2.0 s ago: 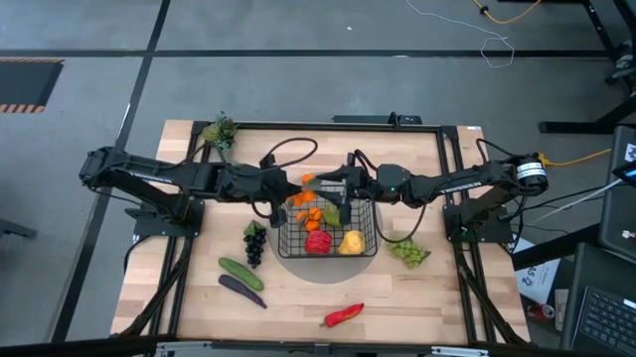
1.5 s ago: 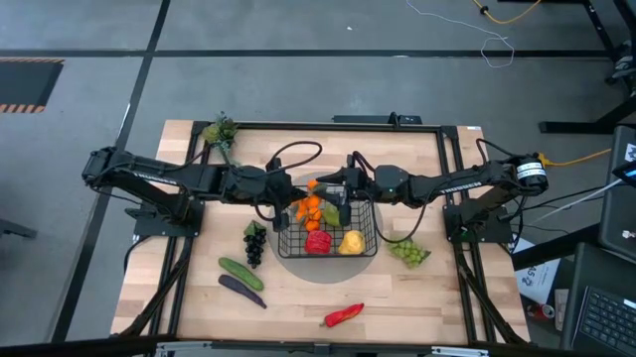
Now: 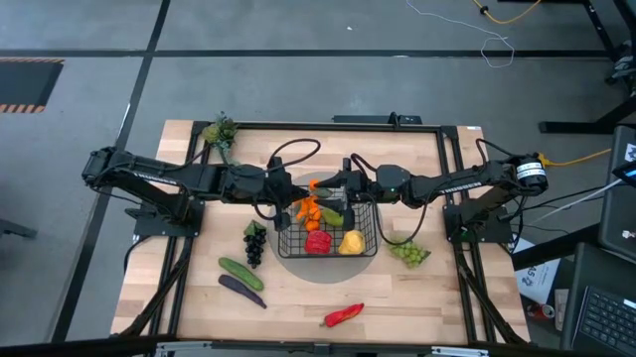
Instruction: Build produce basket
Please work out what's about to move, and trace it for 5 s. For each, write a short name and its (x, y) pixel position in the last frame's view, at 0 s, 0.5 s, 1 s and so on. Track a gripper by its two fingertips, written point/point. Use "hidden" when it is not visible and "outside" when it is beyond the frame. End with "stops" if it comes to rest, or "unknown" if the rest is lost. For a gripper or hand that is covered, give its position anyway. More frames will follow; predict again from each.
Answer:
cluster of oranges with leaves: (312, 199) (315, 203) (315, 203) (315, 201) (315, 200) (315, 201) (313, 204) (312, 209) (315, 220) (315, 218) (322, 226)
robot's left gripper: (310, 193)/(310, 194) (316, 199)/(317, 199) (315, 197)/(315, 197) (315, 195)/(315, 196) (315, 196)/(315, 196) (315, 196)/(315, 196) (314, 192)/(315, 198) (291, 169)/(294, 178) (258, 170)/(262, 177) stops
robot's right gripper: (314, 201)/(314, 186) (314, 202)/(315, 188) (315, 201)/(315, 190) (315, 199)/(315, 193) (315, 198)/(315, 194) (315, 196)/(315, 196) (315, 197)/(315, 197) (315, 197)/(315, 197) (317, 213)/(317, 213) (316, 210)/(316, 209) (316, 211)/(314, 198)

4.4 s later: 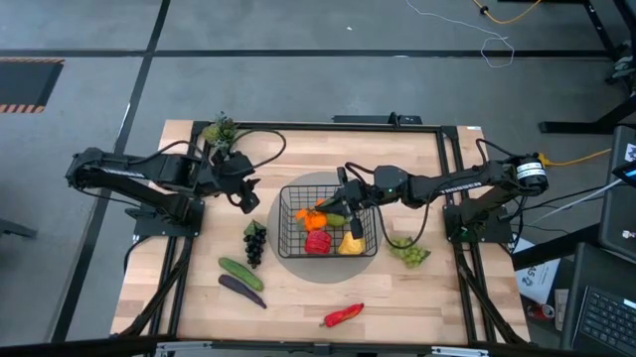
cluster of oranges with leaves: (313, 217) (320, 224) (325, 230) (327, 235) stops
green grape bunch: (408, 252) (408, 252) (408, 252) (408, 252) (408, 252) (408, 252) (408, 252) (408, 252) (408, 254) (409, 229) (400, 183)
robot's right gripper: (316, 210)/(316, 209) (316, 212)/(314, 201) (316, 213)/(314, 200) (328, 198)/(327, 186) (400, 209)/(407, 202) (413, 232)/(422, 225) (402, 249)/(410, 243) (403, 247)/(411, 242) (404, 250)/(405, 249) (417, 234)/(418, 234) (408, 170)/(409, 170)

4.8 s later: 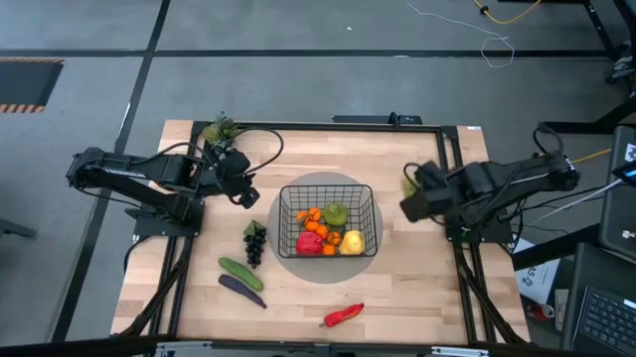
green grape bunch: (412, 190) (382, 171) (351, 193) (345, 222) (343, 216) (342, 204) (342, 203) (344, 205) (343, 215) (342, 225) (342, 229)
robot's right gripper: (417, 194)/(418, 193) (391, 152)/(392, 151) (352, 192)/(353, 191) (350, 224)/(350, 223) (347, 203)/(347, 201) (347, 199)/(347, 194) (347, 195)/(346, 190) (347, 199)/(346, 186) stops

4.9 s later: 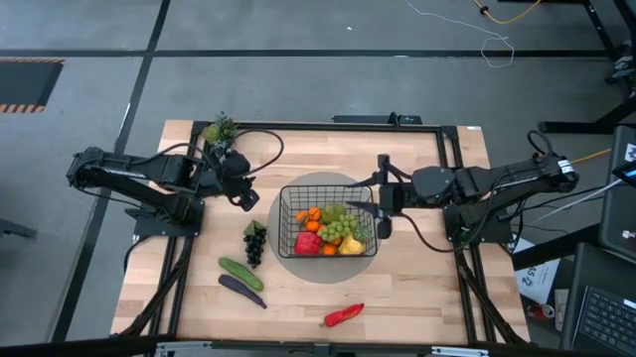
red chili pepper: (342, 315) (342, 315) (342, 315) (342, 315) (342, 315) (342, 315) (342, 315) (342, 317) (341, 320) (341, 322) (335, 293)
robot's left gripper: (252, 171)/(257, 178) (254, 177)/(258, 184) (254, 177)/(258, 185) (254, 177)/(258, 185) (256, 188)/(260, 195) (267, 211)/(269, 219) (279, 225)/(281, 233) stops
robot's right gripper: (346, 202)/(346, 188) (340, 256)/(336, 243) (331, 311)/(330, 301) (339, 338)/(341, 331) (340, 349)/(336, 337) (331, 330)/(328, 317) (346, 318)/(342, 306) (350, 322)/(347, 310) (349, 321)/(347, 311) (349, 318)/(349, 317) (340, 315)/(340, 315)

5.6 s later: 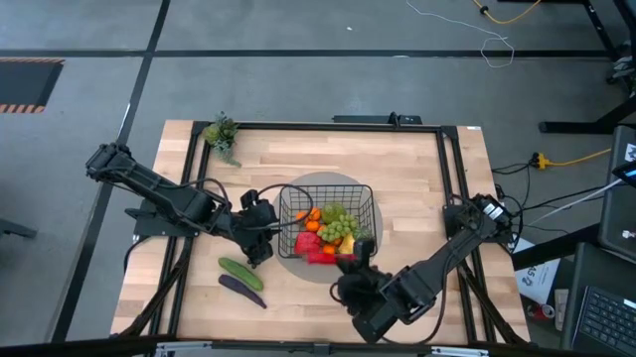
red chili pepper: (328, 258) (328, 214) (320, 198) (313, 200) (312, 210) (309, 221) (308, 228) stops
robot's left gripper: (281, 222)/(283, 231) (281, 223)/(283, 231) (281, 223)/(283, 231) (280, 223)/(283, 231) (280, 223)/(282, 231) (273, 223)/(275, 231) (249, 224)/(253, 231) (248, 228)/(253, 235) (242, 245)/(247, 252) (223, 224)/(228, 232) (223, 205)/(227, 212)
robot's right gripper: (337, 261)/(337, 261) (334, 218)/(334, 217) (328, 204)/(328, 202) (318, 207)/(319, 204) (316, 214)/(319, 206) (328, 225)/(334, 214) (360, 239)/(366, 228) (364, 259)/(372, 248) (367, 269)/(375, 258) stops

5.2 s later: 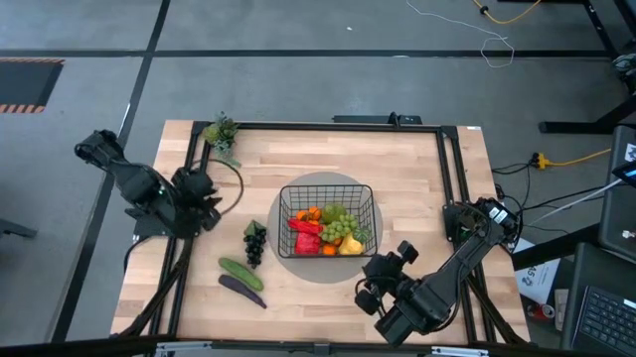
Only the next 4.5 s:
dark grape bunch: (254, 244) (254, 244) (254, 244) (254, 244) (254, 244) (254, 244) (257, 244) (260, 246) (256, 245) (251, 224)
robot's left gripper: (219, 193)/(223, 200) (233, 201)/(236, 206) (238, 200)/(241, 206) (238, 213)/(241, 219) (249, 219)/(251, 228) (246, 231)/(252, 240) (252, 239)/(259, 249) (251, 240)/(259, 250) (252, 243)/(253, 244) (253, 225)/(253, 226)
robot's right gripper: (363, 265)/(372, 255) (354, 238)/(362, 227) (380, 166)/(387, 158) (386, 217)/(391, 212) (387, 236)/(391, 230) stops

